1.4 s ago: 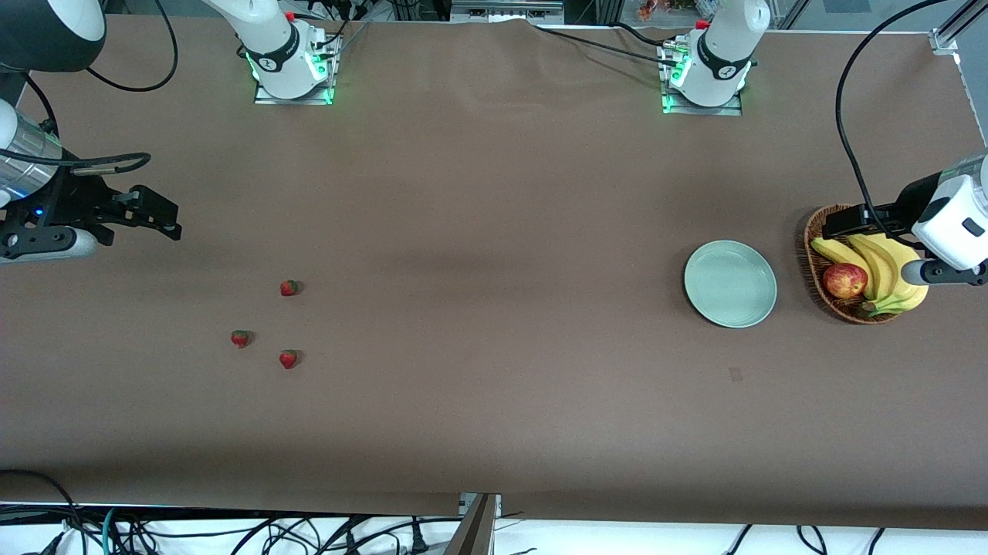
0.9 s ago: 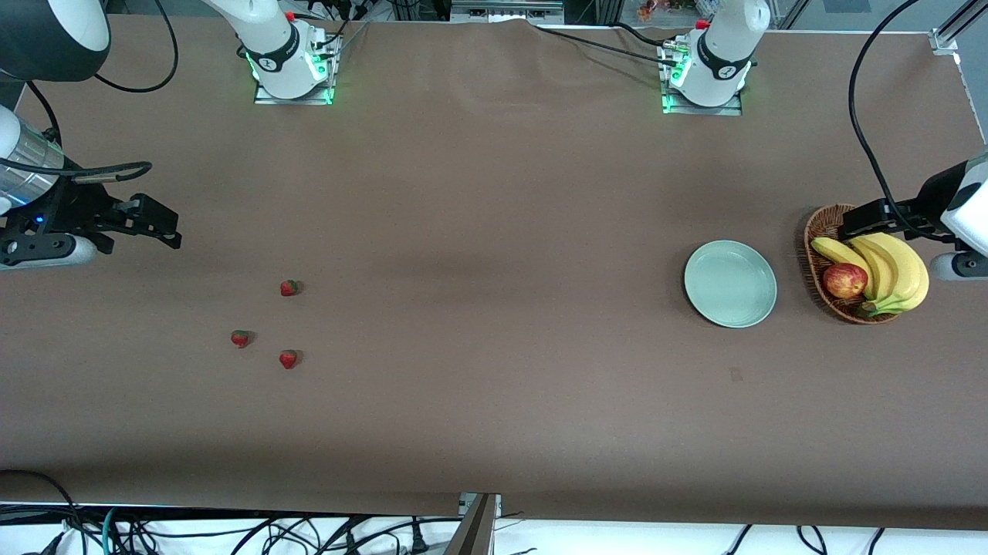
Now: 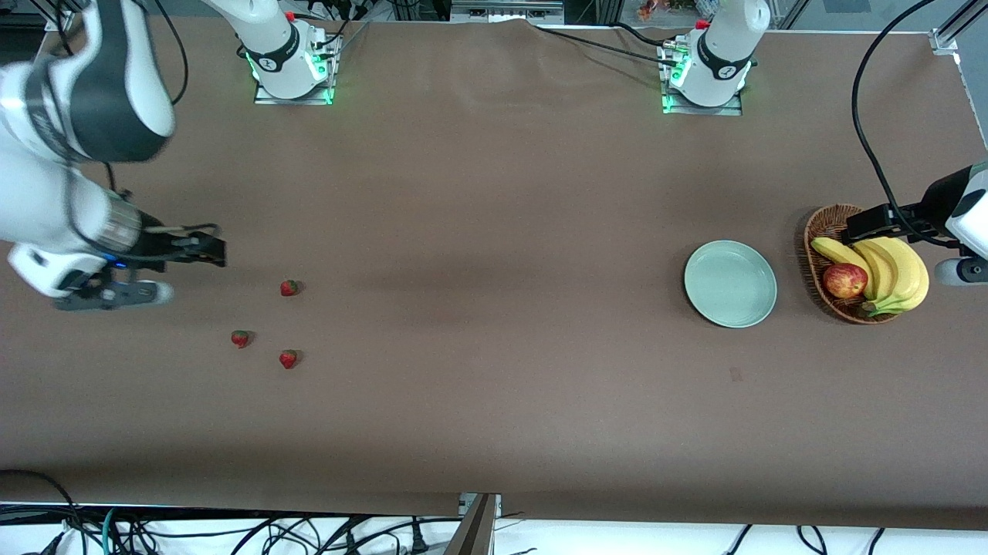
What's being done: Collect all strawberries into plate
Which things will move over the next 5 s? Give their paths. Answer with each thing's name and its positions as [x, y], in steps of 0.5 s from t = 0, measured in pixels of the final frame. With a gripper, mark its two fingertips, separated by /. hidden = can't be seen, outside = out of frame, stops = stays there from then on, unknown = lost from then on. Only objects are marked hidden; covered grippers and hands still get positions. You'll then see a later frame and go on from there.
red strawberry: [289, 288] hidden hidden hidden [290, 290] [326, 296] [446, 292] hidden [617, 293] [617, 294] hidden
robot's left gripper: [844, 238]/[904, 235] [843, 231]/[904, 230] [835, 226]/[895, 225] [836, 226]/[897, 225] [835, 229]/[894, 227] [831, 229]/[891, 228] [825, 232]/[883, 231] [804, 247]/[859, 246] [764, 277]/[814, 278] [684, 298]/[730, 298] [636, 318]/[679, 314]
robot's right gripper: [164, 267]/[219, 262] [238, 278]/[286, 271] [271, 297]/[312, 291] [269, 294]/[306, 289] [274, 290]/[292, 288] [314, 298]/[329, 295] [435, 293]/[450, 295] [555, 287]/[568, 290] [582, 269]/[601, 285] [540, 280]/[576, 293] [434, 315]/[477, 316]

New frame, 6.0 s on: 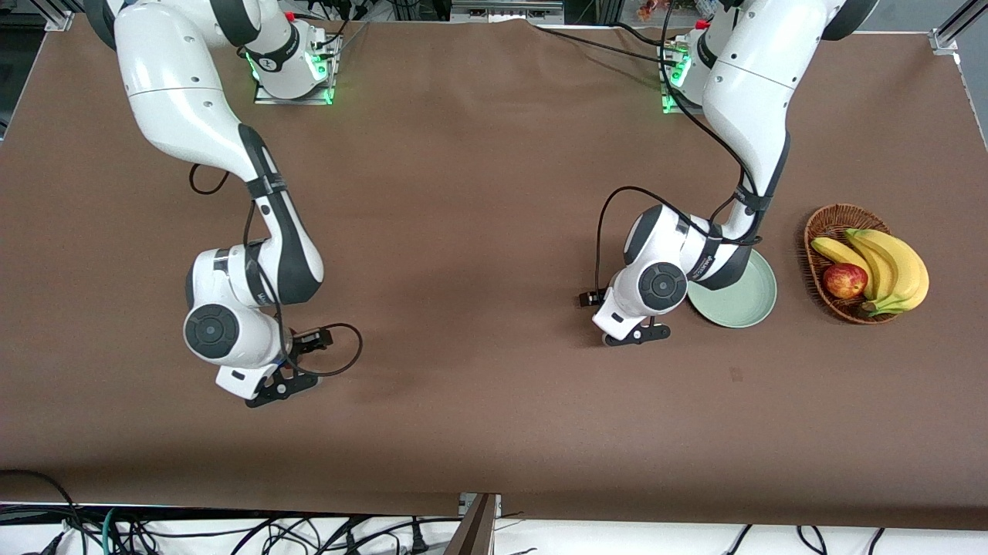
red strawberry: hidden hidden [290, 361] [307, 361] [399, 339] [496, 314] [564, 309] [579, 337] [577, 349] hidden hidden
robot's left gripper: [590, 299]/[629, 293] [598, 297]/[625, 293] [604, 298]/[624, 294] [614, 301]/[627, 299] [713, 296]/[729, 296] [763, 283]/[777, 285] [749, 288]/[762, 292] [743, 296]/[772, 303] [672, 308]/[715, 313] [590, 331]/[632, 330] [560, 350]/[599, 347]
robot's right gripper: [280, 360]/[320, 346] [277, 359]/[312, 346] [280, 357]/[299, 350] [295, 359]/[309, 354] [384, 332]/[398, 331] [499, 305]/[513, 310] [563, 264]/[589, 274] [466, 287]/[506, 298] [305, 306]/[351, 298] [216, 343]/[258, 327] [216, 351]/[249, 337]

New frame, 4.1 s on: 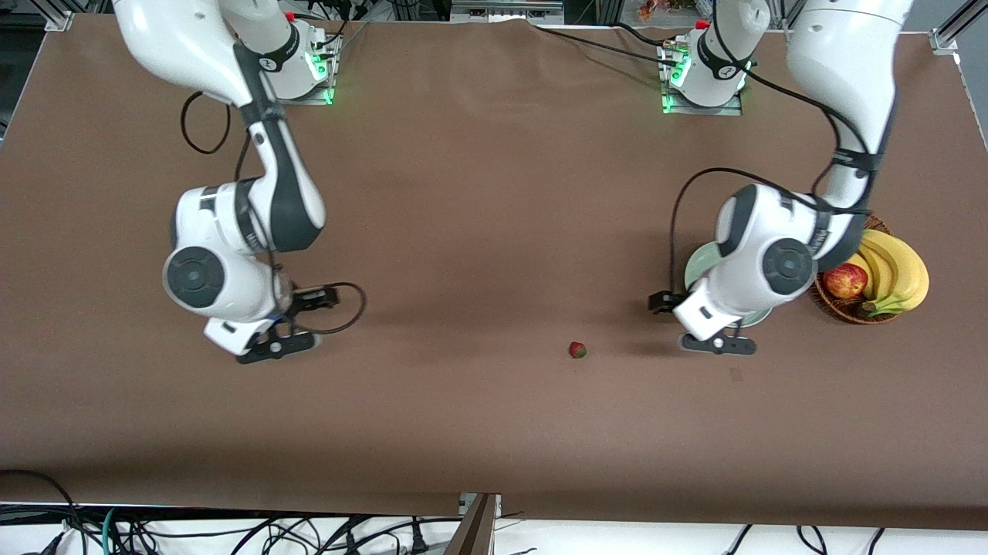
red strawberry: [576, 350] hidden hidden hidden hidden hidden hidden hidden hidden hidden [722, 271]
robot's left gripper: [653, 311]/[696, 315] [578, 336]/[619, 334] [561, 353]/[598, 350] [568, 355]/[583, 354] [588, 356]/[602, 355] [642, 310]/[657, 311] [699, 292]/[713, 294] [717, 278]/[730, 280] [708, 283]/[738, 290] [607, 300]/[648, 304] [566, 292]/[606, 297]
robot's right gripper: [281, 316]/[326, 305] [213, 347]/[254, 331] [216, 351]/[247, 337] [231, 346]/[249, 338] [275, 341]/[288, 335] [370, 324]/[383, 322] [503, 291]/[515, 293] [562, 277]/[579, 281] [543, 286]/[578, 295] [445, 286]/[488, 296] [340, 251]/[392, 249]

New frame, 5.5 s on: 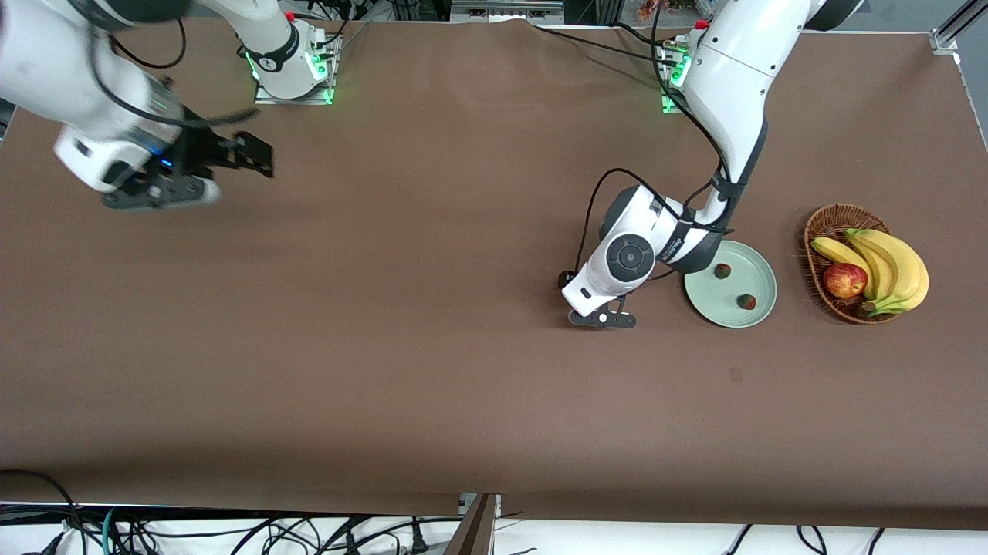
red strawberry: hidden hidden hidden hidden [722, 287] [716, 284] [704, 277] [696, 272] stops
robot's left gripper: [570, 285]/[609, 289] [578, 285]/[595, 286] [594, 294]/[607, 294] [687, 298]/[701, 298] [715, 280]/[728, 281] [702, 272]/[715, 273] [712, 283]/[743, 286] [754, 270]/[805, 275] [799, 206]/[858, 212] [806, 198]/[863, 194] [806, 210]/[864, 206]
robot's right gripper: [213, 180]/[269, 174] [163, 165]/[222, 159] [150, 166]/[213, 161] [139, 169]/[203, 164] [151, 183]/[213, 177] [149, 186]/[212, 181] [152, 189]/[215, 184] [153, 192]/[216, 187] [153, 200]/[215, 194] stops

